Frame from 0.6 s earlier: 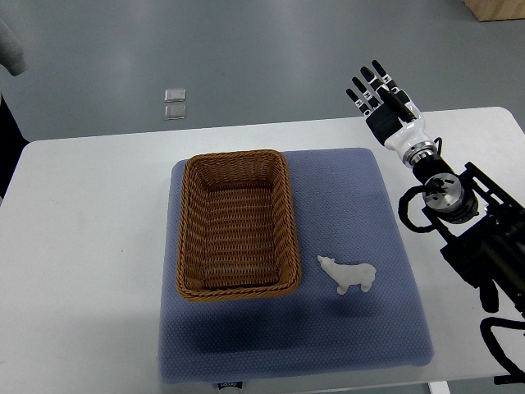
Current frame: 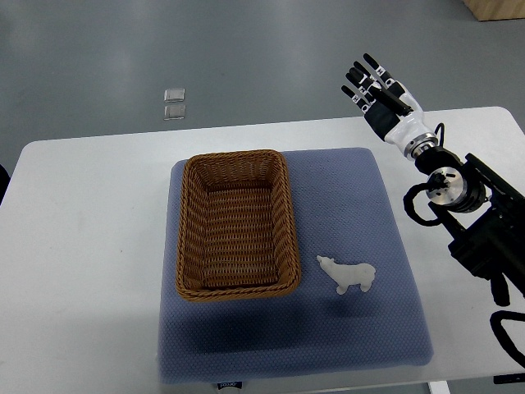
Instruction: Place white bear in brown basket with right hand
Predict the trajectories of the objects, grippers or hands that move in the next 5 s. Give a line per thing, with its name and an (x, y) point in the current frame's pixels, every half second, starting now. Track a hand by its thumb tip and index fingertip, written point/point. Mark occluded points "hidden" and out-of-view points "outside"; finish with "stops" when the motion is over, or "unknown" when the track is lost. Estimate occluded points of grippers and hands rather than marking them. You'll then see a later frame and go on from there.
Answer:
white toy bear: (349, 274) (349, 274) (349, 274) (349, 274) (349, 274) (349, 274) (351, 274) (352, 274) (356, 251) (341, 186) (287, 156)
black and white robot hand: (372, 89)/(366, 56) (376, 135)/(357, 99) (381, 182)/(347, 142) (382, 224)/(339, 181) (370, 249)/(336, 206) (364, 270)/(334, 227) (364, 276)/(339, 240) (364, 282)/(345, 252) (365, 263)/(350, 238) (352, 197)/(336, 172) (299, 167)/(283, 142)

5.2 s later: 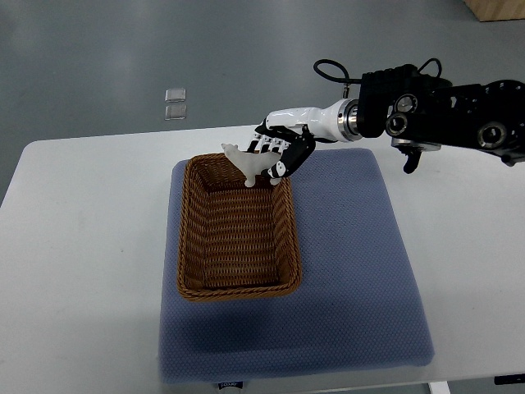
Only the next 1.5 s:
white toy bear: (253, 164) (227, 197) (226, 220) (227, 220)
black and white robot hand: (264, 174)/(249, 149) (236, 208)/(224, 182) (240, 228)/(222, 206) (242, 206)/(218, 160)

